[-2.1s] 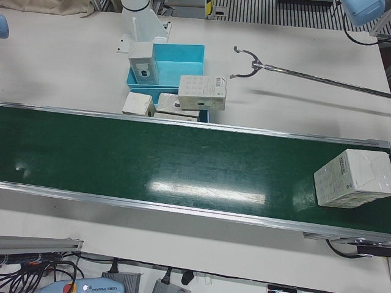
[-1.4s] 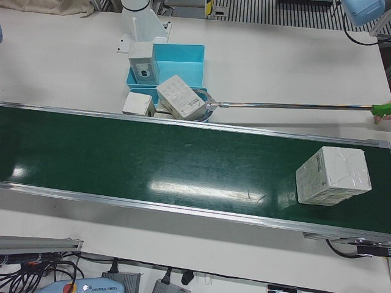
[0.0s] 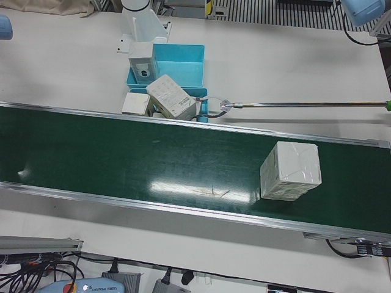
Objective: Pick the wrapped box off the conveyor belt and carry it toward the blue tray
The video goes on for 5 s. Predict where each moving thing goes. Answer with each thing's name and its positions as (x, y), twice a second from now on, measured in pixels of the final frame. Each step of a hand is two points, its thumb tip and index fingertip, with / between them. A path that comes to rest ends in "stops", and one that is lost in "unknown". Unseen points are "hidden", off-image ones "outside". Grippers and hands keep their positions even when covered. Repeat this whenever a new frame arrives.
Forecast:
large wrapped white box: (290, 171) (272, 169) (254, 166) (239, 164) (225, 163) (211, 161) (193, 159) (173, 157) (153, 155) (141, 153) (131, 152)
blue plastic tray: (166, 71) (166, 71) (166, 71) (166, 71) (166, 71) (166, 71) (164, 79) (161, 91) (158, 102) stops
blue plastic tray: (167, 110) (167, 110) (173, 110) (203, 109) (245, 100) (287, 91) (302, 88) stops
white box with round picture: (144, 63) (144, 63) (144, 63) (144, 63) (144, 63) (144, 63) (141, 72) (136, 86) (131, 98) stops
white box with printed text: (171, 98) (171, 98) (177, 99) (208, 98) (255, 85) (301, 72) (318, 68) stops
small white box: (137, 108) (137, 108) (143, 109) (178, 112) (237, 106) (297, 101) (319, 99) stops
white labelled box: (180, 108) (180, 108) (185, 108) (212, 105) (247, 93) (282, 82) (295, 78) stops
metal reacher with green handle: (302, 106) (308, 110) (316, 113) (336, 99) (347, 64) (359, 28) (343, 31) (311, 56) (281, 79) (285, 61) (295, 38)
human hand on the right: outside outside outside outside outside outside outside outside (379, 72)/(372, 86) (383, 57)/(377, 64) (379, 37)/(379, 45)

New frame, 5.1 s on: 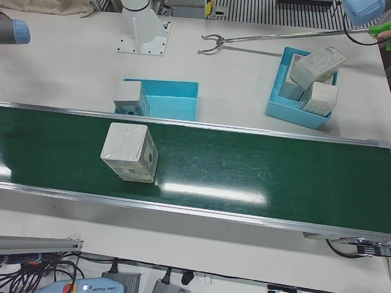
large wrapped white box: (129, 152) (112, 150) (94, 148) (77, 146) (65, 144) (52, 143) (39, 141) (25, 139) (23, 134) (22, 128) (60, 96)
blue plastic tray: (302, 88) (311, 90) (319, 92) (343, 94) (341, 87) (339, 80) (337, 73) (327, 91) stops
white box with printed text: (318, 68) (326, 70) (335, 73) (367, 80) (370, 94) (374, 108) (378, 121) (378, 121) hidden hidden hidden
small white box: (319, 99) (324, 102) (329, 105) (348, 106) (359, 116) (371, 125) (382, 135) (382, 135) hidden hidden hidden
white labelled box: (295, 78) (303, 80) (312, 83) (337, 86) (338, 101) (340, 115) (341, 128) (341, 129) (341, 129) (341, 129) (360, 134)
metal reacher with green handle: (296, 35) (293, 39) (290, 43) stops
left robot hand: outside outside outside outside outside outside (24, 109)/(0, 159) (33, 111)/(5, 160) (34, 109)/(9, 152) (32, 106)/(13, 142) (63, 76)/(55, 101)
human hand on the right: (379, 35)/(379, 43) (370, 50)/(369, 60) (361, 65)/(359, 77) (366, 60)/(372, 66) (368, 63)/(377, 61) (370, 65)/(382, 56) (373, 67)/(387, 52) outside outside outside outside

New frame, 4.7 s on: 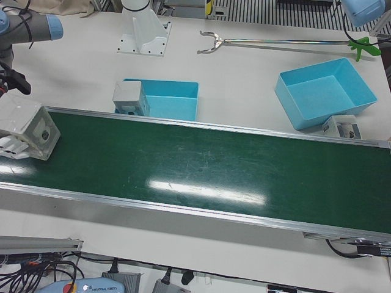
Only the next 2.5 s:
large wrapped white box: (22, 126) (78, 80) (115, 75) (147, 79) (156, 81) (159, 82)
white labelled box: (341, 129) (369, 137) hidden hidden hidden hidden
metal reacher with green handle: (290, 43) (290, 43) (290, 46) (290, 51) (324, 56) (364, 62)
left robot hand: (32, 105)/(15, 139) (78, 61)/(76, 83) (111, 56)/(111, 76) (142, 61)/(140, 80) (146, 61)/(153, 87) (144, 60)/(162, 95)
human hand on the right: outside (371, 131)/(367, 129) (370, 99)/(365, 104) (370, 61)/(362, 72) outside outside

